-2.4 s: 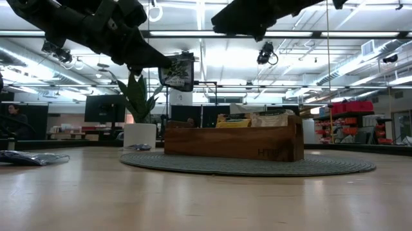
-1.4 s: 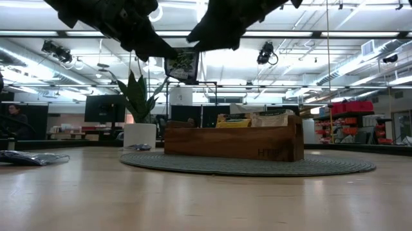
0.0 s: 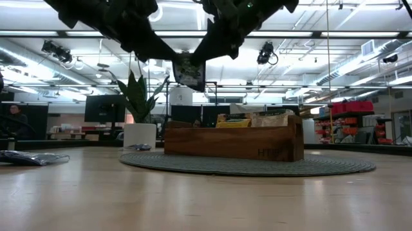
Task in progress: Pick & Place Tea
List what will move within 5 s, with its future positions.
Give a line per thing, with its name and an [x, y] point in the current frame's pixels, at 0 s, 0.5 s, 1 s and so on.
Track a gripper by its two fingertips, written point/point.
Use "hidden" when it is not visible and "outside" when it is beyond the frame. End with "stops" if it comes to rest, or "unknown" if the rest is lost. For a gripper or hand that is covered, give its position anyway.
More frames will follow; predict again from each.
green tea packet: [189, 73] [198, 87] [198, 85] [198, 85] [199, 102] [200, 113] [200, 117] [200, 122] [200, 131] stops
robot's left gripper: [175, 57]/[174, 54] [180, 48]/[179, 43] [159, 55]/[157, 50] [133, 51]/[129, 46] [124, 45]/[121, 41] [124, 45]/[121, 42] [124, 45]/[121, 41] [124, 45]/[121, 41] [124, 46]/[121, 42] [124, 46]/[121, 43] [108, 69]/[103, 62]
robot's right gripper: [191, 62]/[191, 62] [200, 78]/[200, 78] [201, 74]/[201, 74] [201, 75]/[201, 75] [203, 98]/[203, 98] [199, 100]/[199, 100] [201, 108]/[201, 108] [201, 117]/[201, 117] [200, 119]/[201, 119] [196, 110]/[202, 110] [183, 91]/[189, 91]

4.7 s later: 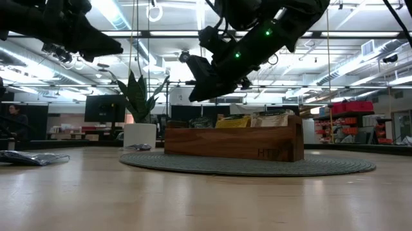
dark blue tea packet: [32, 158] [32, 158] [32, 158] [32, 158] [40, 154] [53, 153] [82, 137] [116, 109] [136, 91] [145, 85] [153, 79]
robot's left gripper: [123, 50]/[120, 46] [97, 83]/[92, 74] [82, 115]/[67, 101] [68, 145]/[49, 141] [71, 164]/[54, 167] [68, 163]/[67, 163] [92, 137]/[92, 137] [131, 94]/[131, 94] [146, 73]/[146, 73] [157, 63]/[157, 63] [160, 60]/[159, 60]
robot's right gripper: [190, 100]/[197, 99] [183, 92]/[189, 92] [185, 96]/[191, 95] [186, 96]/[192, 96] [186, 96]/[192, 95] [186, 97]/[192, 96] [179, 93]/[185, 93] [167, 77]/[170, 83] [162, 67]/[165, 75] [160, 61]/[163, 69] [161, 64]/[161, 65]

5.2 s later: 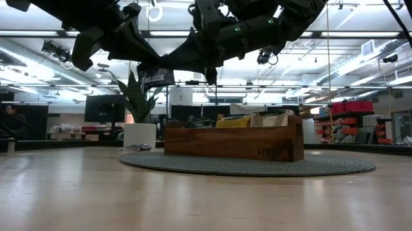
dark blue tea packet: [156, 76] [167, 73] [162, 40] [158, 18] [157, 11] [157, 10] [158, 13] [158, 15] [159, 34] [159, 48] [159, 46]
robot's left gripper: [160, 59]/[160, 60] [148, 58]/[145, 60] [134, 41]/[131, 39] [137, 36]/[135, 31] [141, 30]/[138, 24] [143, 25]/[137, 12] [153, 27]/[149, 16] [152, 25]/[152, 24] [149, 46]/[149, 46] [150, 55]/[150, 55] [150, 53]/[150, 53]
robot's right gripper: [161, 64]/[161, 64] [172, 61]/[172, 61] [168, 28]/[168, 28] [164, 1]/[164, 1] [165, 0]/[165, 0] [164, 1]/[164, 1] [165, 4]/[165, 4] [166, 7]/[166, 7] [175, 15]/[178, 20] [168, 9]/[171, 17] [162, 25]/[166, 32]

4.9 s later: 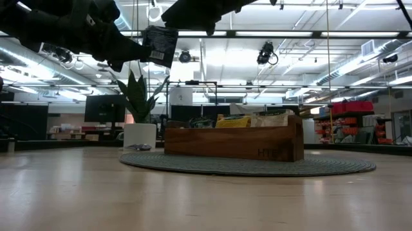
dark blue tea packet: [159, 47] [159, 45] [164, 52] [179, 72] [196, 95] [198, 111] [199, 123] [198, 127] [196, 129] [191, 130] [191, 130]
robot's left gripper: [150, 54]/[150, 53] [150, 52]/[150, 52] [152, 52]/[151, 50] [146, 61]/[145, 59] [137, 65]/[138, 63] [137, 65]/[138, 64] [137, 65]/[138, 63] [137, 65]/[138, 63] [137, 64]/[138, 62] [120, 74]/[115, 68] [86, 63]/[72, 53]
robot's right gripper: [162, 19]/[166, 27] [160, 27]/[163, 33] [163, 33]/[164, 33] [181, 63]/[181, 63] [198, 84]/[198, 84] [197, 99]/[197, 99] [198, 110]/[198, 110] [197, 115]/[199, 115] [188, 106]/[195, 106] [180, 89]/[186, 89] [173, 89]/[177, 91]

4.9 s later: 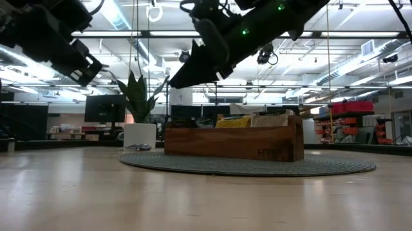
dark blue tea packet: [191, 130] [193, 131] [195, 131] [198, 132] stops
robot's left gripper: [88, 64]/[75, 54] [91, 71]/[79, 62] [91, 71]/[79, 63] [91, 71]/[79, 63] [91, 74]/[79, 65] [68, 96]/[50, 85] [21, 109]/outside outside outside [10, 182]/outside [55, 169]/[26, 184]
robot's right gripper: [172, 85]/[176, 87] [174, 113]/[174, 113] [184, 122]/[184, 122] [198, 120]/[198, 120] [192, 108]/[192, 108] [175, 94]/[181, 94] [171, 90]/[180, 90] [184, 94]/[193, 92] [189, 94]/[198, 92] [194, 97]/[202, 93] [195, 97]/[204, 93]

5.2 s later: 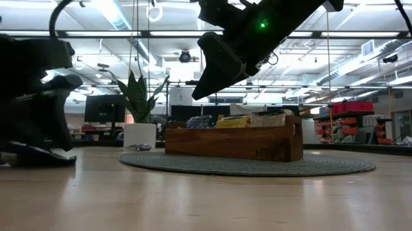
green tea packet: [35, 154] [14, 160] [14, 160] [14, 160] [14, 160] [12, 160] [9, 159] [6, 159] [5, 159] [10, 157] [18, 154]
robot's left gripper: [64, 159]/[45, 172] [55, 128]/[39, 131] [25, 121]/[13, 120] outside outside outside outside outside outside outside outside
robot's right gripper: [195, 97]/[204, 93] [198, 99]/[207, 96] [202, 103]/[211, 99] [207, 109]/[215, 103] [206, 108]/[213, 101] [204, 106]/[211, 100] [203, 105]/[209, 99] stops

